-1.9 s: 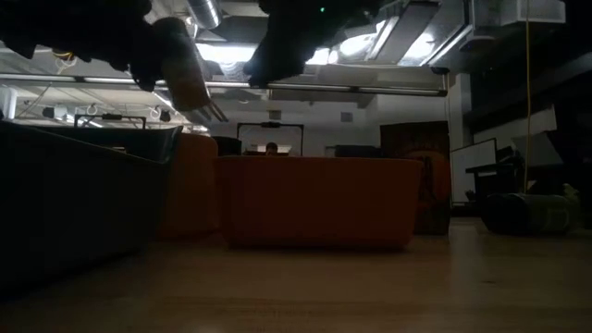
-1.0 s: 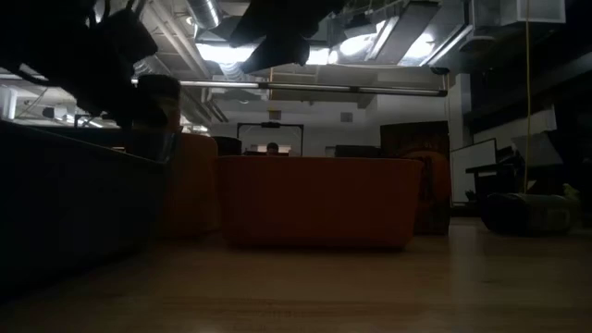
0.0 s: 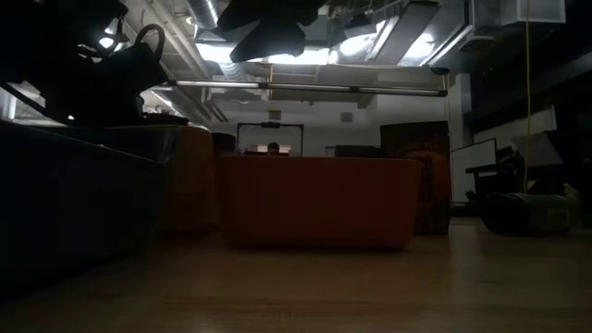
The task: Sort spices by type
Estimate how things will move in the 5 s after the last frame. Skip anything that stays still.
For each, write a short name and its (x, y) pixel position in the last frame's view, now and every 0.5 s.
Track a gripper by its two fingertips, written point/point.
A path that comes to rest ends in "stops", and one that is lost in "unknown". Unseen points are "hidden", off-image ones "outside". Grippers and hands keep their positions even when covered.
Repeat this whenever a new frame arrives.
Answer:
robot's left gripper: (181, 165)/(174, 162) (182, 165)/(174, 161) (181, 166)/(171, 162) (178, 160)/(167, 154) (170, 132)/(157, 118) (170, 101)/(156, 81) (170, 100)/(156, 80) (169, 103)/(155, 84) (168, 105)/(154, 86) (168, 105)/(154, 86) (172, 87)/(156, 66)
robot's right gripper: (219, 29)/(231, 60) (219, 29)/(231, 60) (231, 41)/(241, 70) (256, 81)/(284, 104) (277, 106)/(312, 123) (301, 151)/(341, 162) (304, 168)/(344, 179) (307, 199)/(348, 205) (308, 215)/(346, 220) (312, 212)/(337, 215) (294, 159)/(318, 165)

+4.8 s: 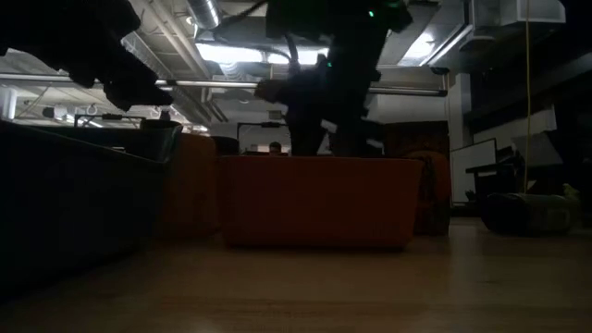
dark spice jar with yellowish lid: hidden hidden (225, 43) (215, 27) (205, 12) (203, 8) (200, 4) (199, 2) (198, 2) (185, 4) (151, 21)
robot's left gripper: (171, 97)/(156, 77) (171, 76)/(154, 55) (174, 62)/(159, 40) (180, 31)/(165, 8) outside outside outside outside outside outside (143, 6)/outside
robot's right gripper: (296, 184)/(320, 188) (280, 117)/(302, 126) (216, 53)/(235, 68) (185, 12)/(203, 29) outside/(190, 14) outside/(186, 7) outside outside outside outside/(196, 20) (193, 27)/(214, 47)

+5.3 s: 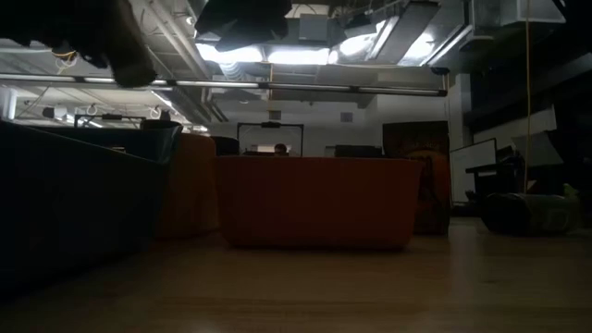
dark spice jar with yellowish lid: (125, 43) (106, 62) (97, 76) (96, 95) (97, 116) (96, 136) (86, 147) (80, 151) (79, 151) (77, 153) (74, 154)
robot's left gripper: (129, 34)/(110, 19) (120, 58)/(100, 40) (115, 73)/(98, 53) (117, 97)/(102, 81) (118, 111)/(103, 97) (117, 132)/(103, 121) (115, 151)/(101, 144) (114, 156)/(101, 149) (112, 158)/(100, 151) (111, 161)/(97, 152) (110, 162)/(92, 150)
robot's right gripper: (199, 34)/(218, 52) (201, 36)/(220, 54) (202, 37)/(221, 56) (216, 51)/(232, 67) stops

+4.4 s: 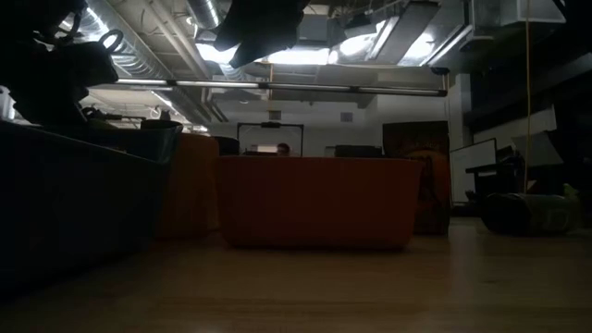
dark spice jar with yellowish lid: (78, 153) (75, 154) (72, 156) (68, 157) (63, 157) (65, 158) (68, 160) stops
robot's left gripper: (112, 159)/(100, 151) (112, 161)/(95, 150) (99, 163)/(77, 148) (98, 164)/(75, 148) (78, 170)/(58, 148) (100, 157)/(81, 140) (103, 150)/(85, 130) (111, 139)/(96, 117) (122, 124)/(110, 101) (143, 94)/(130, 71) (149, 86)/(137, 63)
robot's right gripper: (218, 52)/(233, 68) (218, 52)/(233, 68) (218, 52)/(233, 68) (218, 52)/(233, 68) (218, 52)/(233, 68) (218, 53)/(233, 68) (218, 53)/(233, 68) (219, 54)/(234, 69) (242, 75)/(254, 84) (270, 85)/(279, 89) (273, 61)/(283, 66)

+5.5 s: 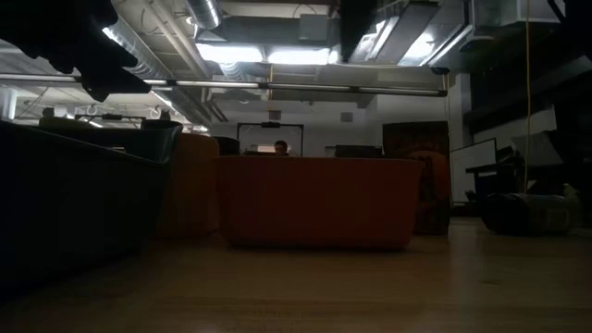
brown and orange spice pouch: (416, 179) (416, 179) (416, 179) (416, 179) (416, 179) (416, 179) (416, 179) (416, 178) (409, 156) (375, 109) (250, 20)
robot's right gripper: (343, 57)/(345, 63) outside/(370, 25) outside outside/(385, 20) (369, 82)/(374, 85) (407, 145)/(400, 138) (441, 177)/(427, 162) (436, 188)/(433, 184) (439, 185)/(438, 185) (403, 131)/(402, 131) (291, 27)/(292, 27)

